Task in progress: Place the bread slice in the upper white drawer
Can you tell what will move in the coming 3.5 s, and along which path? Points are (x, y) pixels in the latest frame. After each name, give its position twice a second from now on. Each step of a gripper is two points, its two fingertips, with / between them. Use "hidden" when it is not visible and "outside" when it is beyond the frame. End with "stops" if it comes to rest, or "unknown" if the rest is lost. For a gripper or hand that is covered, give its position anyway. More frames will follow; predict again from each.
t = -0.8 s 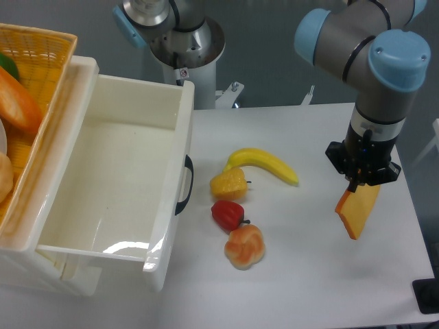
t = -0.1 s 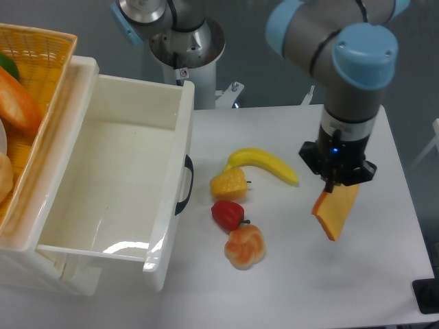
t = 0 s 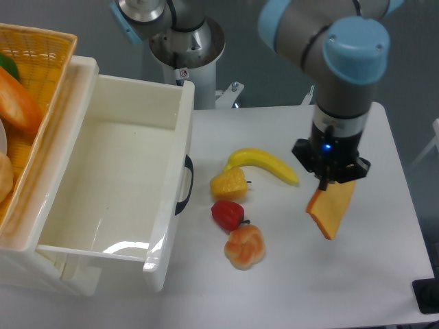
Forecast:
bread slice: (331, 206) (283, 188) (201, 172) (124, 150) (115, 160) (105, 171) (101, 175) (101, 175)
gripper: (326, 184)/(326, 184) (272, 169)/(272, 169) (191, 149)/(191, 149) (109, 127)/(109, 127) (125, 137)/(86, 124) (168, 138)/(121, 124) (292, 145)/(243, 135) (335, 178)/(299, 155)

